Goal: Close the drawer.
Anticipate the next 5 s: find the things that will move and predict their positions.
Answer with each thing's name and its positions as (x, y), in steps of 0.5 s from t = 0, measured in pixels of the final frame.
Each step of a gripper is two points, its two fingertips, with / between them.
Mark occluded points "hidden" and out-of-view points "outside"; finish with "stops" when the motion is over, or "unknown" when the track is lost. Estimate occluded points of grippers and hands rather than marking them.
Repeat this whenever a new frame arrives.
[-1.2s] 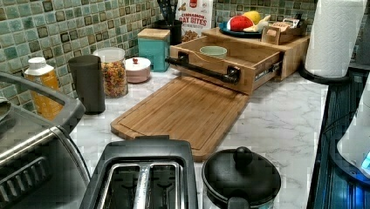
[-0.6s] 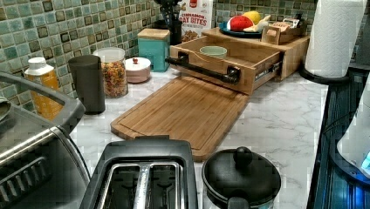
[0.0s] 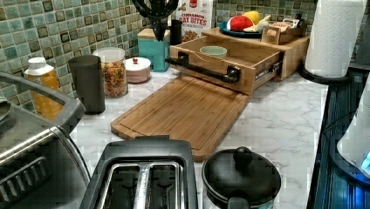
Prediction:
wooden drawer with black handle: (226, 62) (226, 62) (226, 62) (226, 62) (226, 62) (231, 59) (236, 57) (246, 53) (253, 49) stops
black robot gripper: (158, 41)/(161, 40) (162, 57)/(165, 57) (167, 77)/(171, 76) (173, 80)/(176, 79) (180, 77)/(184, 76) (192, 71)/(195, 70) (199, 67)/(202, 67) (212, 61)/(216, 61) (221, 58)/(225, 58) stops

